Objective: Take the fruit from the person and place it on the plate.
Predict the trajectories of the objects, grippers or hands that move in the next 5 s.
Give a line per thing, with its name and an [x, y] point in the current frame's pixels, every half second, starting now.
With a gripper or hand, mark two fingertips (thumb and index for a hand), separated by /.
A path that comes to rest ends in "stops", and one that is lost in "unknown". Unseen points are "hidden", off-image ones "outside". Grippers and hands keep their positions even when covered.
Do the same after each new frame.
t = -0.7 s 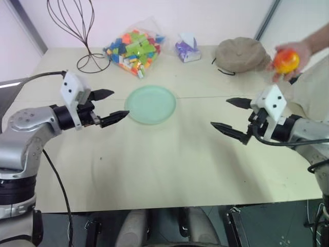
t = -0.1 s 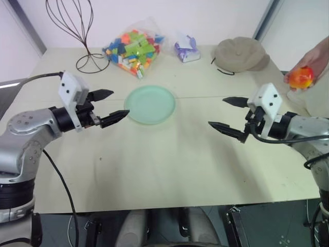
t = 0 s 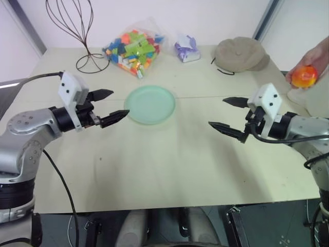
red and yellow pomegranate: [304, 77] [257, 67] [210, 58] [165, 52] [149, 52] [146, 50] [146, 50] [146, 50] [145, 57] [142, 88] [143, 103]
left gripper: [114, 92]/[130, 111] [115, 91]/[131, 110] [116, 91]/[132, 110] [116, 77]/[133, 96] [121, 60]/[140, 80] [130, 48]/[151, 67] [135, 43]/[155, 61] [136, 42]/[157, 58] [137, 49]/[157, 62] [136, 80]/[152, 93] [137, 97]/[151, 109]
right gripper: [222, 100]/[208, 122] [223, 99]/[208, 120] [223, 97]/[208, 119] [216, 85]/[197, 102] [208, 80]/[188, 97] [203, 83]/[185, 105] [203, 83]/[184, 106] [204, 82]/[185, 105] [206, 82]/[186, 104] [206, 84]/[186, 105] [207, 86]/[187, 107]
human hand: [287, 79]/[294, 87] [249, 61]/[250, 73] [211, 43]/[207, 59] [163, 35]/[164, 51] [145, 35]/[149, 51] [141, 32]/[147, 50] [141, 31]/[147, 51] [141, 27]/[147, 52] [168, 36]/[174, 60] [265, 78]/[263, 84] [289, 92]/[277, 87]

